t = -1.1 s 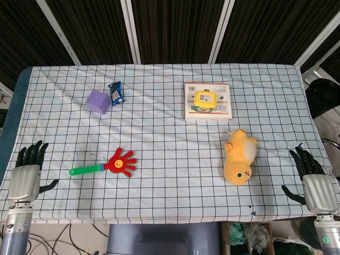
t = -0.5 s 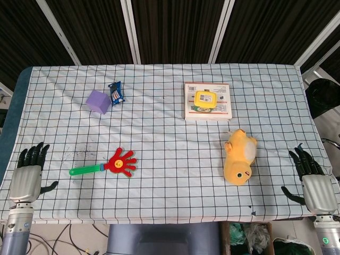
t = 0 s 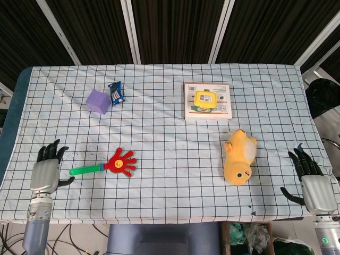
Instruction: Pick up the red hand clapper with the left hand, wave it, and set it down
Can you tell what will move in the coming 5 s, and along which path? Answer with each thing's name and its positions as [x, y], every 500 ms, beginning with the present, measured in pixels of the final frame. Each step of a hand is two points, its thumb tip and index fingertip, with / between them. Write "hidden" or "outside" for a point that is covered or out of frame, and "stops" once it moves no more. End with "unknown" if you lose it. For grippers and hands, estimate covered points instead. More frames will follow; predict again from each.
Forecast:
red hand clapper with green handle: [108, 166] [108, 166] [108, 166] [109, 165] [109, 165] [109, 162] [108, 152] [119, 150] [122, 152] [98, 152] [107, 154]
left robot hand: [74, 177]/[69, 148] [92, 173]/[90, 157] [99, 172]/[97, 159] [103, 171]/[101, 160] [105, 170]/[104, 160] [105, 166]/[106, 159] [106, 158]/[105, 151] [115, 156]/[115, 148] [116, 159]/[117, 149] [95, 157]/[95, 148] [102, 160]/[103, 151]

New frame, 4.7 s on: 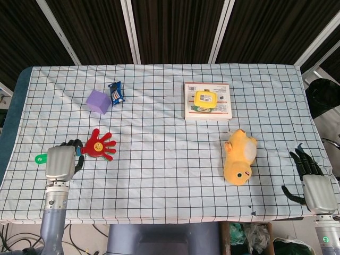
red hand clapper with green handle: [83, 150] [122, 157] [112, 152] [91, 152] [108, 155] [108, 155] [93, 151] [110, 151] [116, 155] [107, 162] [103, 166]
left robot hand: [82, 156]/[82, 147] [115, 163]/[117, 153] [108, 158]/[109, 148] [89, 158]/[90, 148] [103, 161]/[104, 151] [103, 161]/[105, 151] [91, 157]/[91, 147] [106, 157]/[108, 147] [112, 159]/[114, 151] [101, 167]/[104, 152] [89, 171]/[89, 142]

